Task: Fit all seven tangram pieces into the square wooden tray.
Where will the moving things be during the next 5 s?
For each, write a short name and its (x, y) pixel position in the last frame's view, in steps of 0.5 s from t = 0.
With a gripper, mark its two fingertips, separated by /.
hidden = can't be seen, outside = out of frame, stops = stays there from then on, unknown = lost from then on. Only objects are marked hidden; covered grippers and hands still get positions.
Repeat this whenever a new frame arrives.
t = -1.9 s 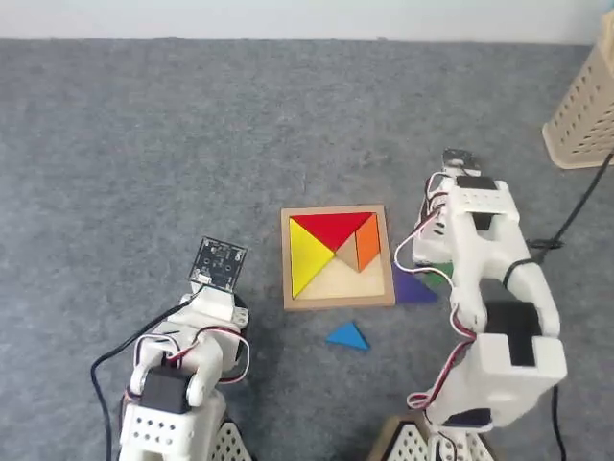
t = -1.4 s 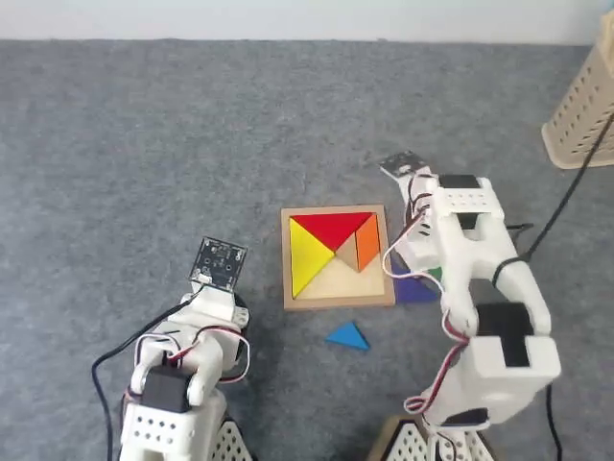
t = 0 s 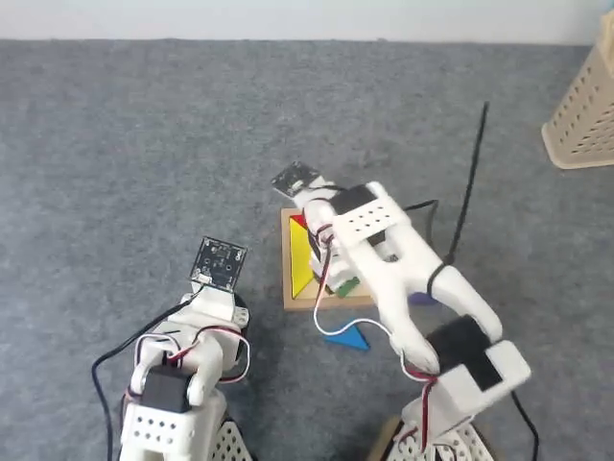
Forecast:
blue triangle tangram piece: (348, 337) (348, 337) (348, 337) (348, 337) (348, 337) (348, 337) hidden hidden hidden hidden (333, 327)
right gripper: (328, 282)/(352, 261) (327, 281)/(352, 260) (334, 279)/(359, 259) (371, 275)/(396, 257) (401, 273)/(426, 258) (403, 284)/(428, 271) (352, 326)/(374, 307) (342, 344)/(358, 322) (341, 343)/(354, 322) (339, 339)/(348, 320) (333, 322)/(342, 304)

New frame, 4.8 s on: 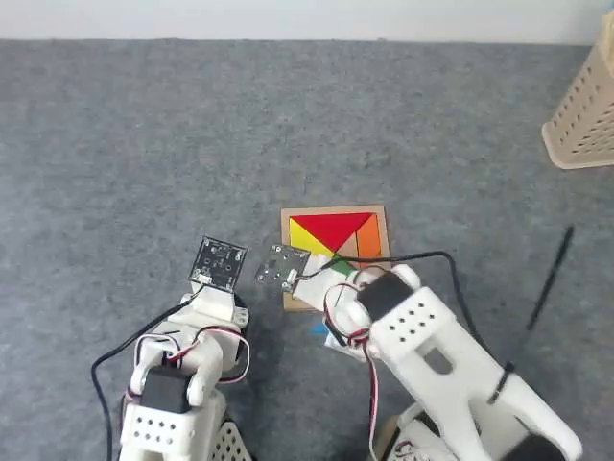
blue triangle tangram piece: (333, 327) hidden hidden hidden (325, 291) (325, 290) (325, 289) stops
right gripper: (338, 337)/(345, 319) (326, 299)/(336, 283) (324, 292)/(334, 276) (323, 292)/(334, 277) (322, 292)/(335, 278) (320, 291)/(334, 277) (316, 290)/(332, 276) (313, 289)/(331, 275) (333, 272)/(351, 262) (353, 256)/(372, 249) (348, 268)/(363, 260)

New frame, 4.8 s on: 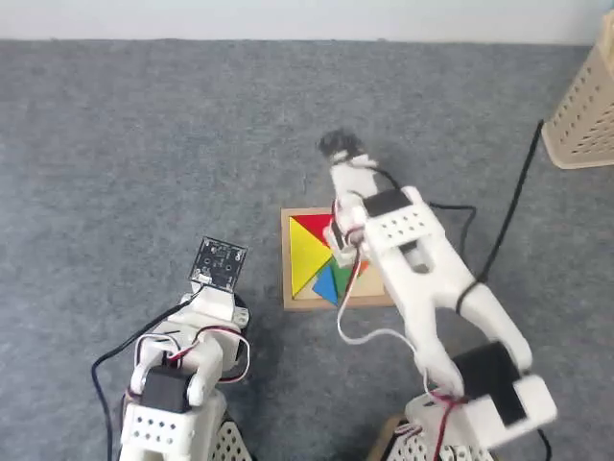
blue triangle tangram piece: (326, 285) (324, 285) (321, 285) hidden (315, 290) stops
purple triangle tangram piece: hidden hidden hidden hidden hidden hidden hidden hidden (422, 272) (395, 271) (368, 271)
right gripper: (352, 257)/(369, 249) (341, 285)/(353, 276) (331, 301)/(339, 293) (320, 302)/(327, 294) (360, 282)/(367, 276) (386, 287)/(398, 277) (400, 296)/(416, 282) (411, 290)/(430, 275) (413, 277)/(432, 266) (386, 274)/(406, 266) (358, 271)/(379, 267)

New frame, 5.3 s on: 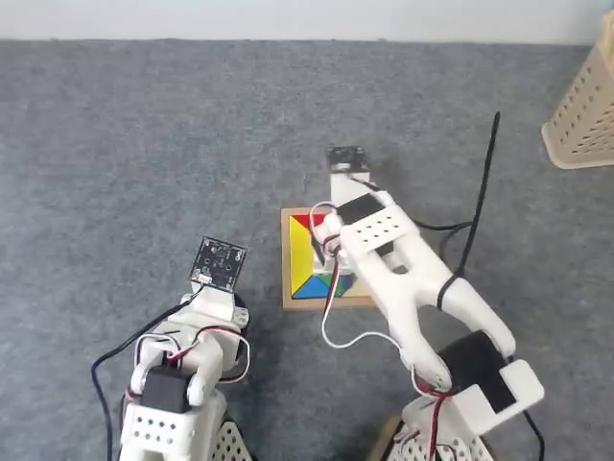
purple triangle tangram piece: (352, 271) (362, 265) (362, 260) (354, 273) hidden hidden hidden hidden hidden (368, 282) (368, 282)
right gripper: (342, 270)/(364, 267) (353, 255)/(375, 251) (365, 246)/(386, 241) (369, 265)/(381, 260) (359, 275)/(368, 270) (351, 282)/(358, 278) (353, 283)/(360, 278) (355, 283)/(362, 278) (356, 285)/(364, 280) (363, 288)/(370, 283) (390, 287)/(397, 283)

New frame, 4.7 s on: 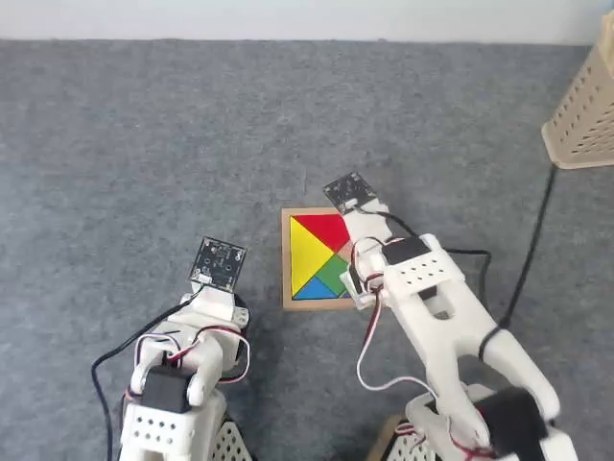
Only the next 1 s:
right gripper: (366, 289)/(374, 284) (405, 286)/(413, 282) (433, 280)/(440, 279)

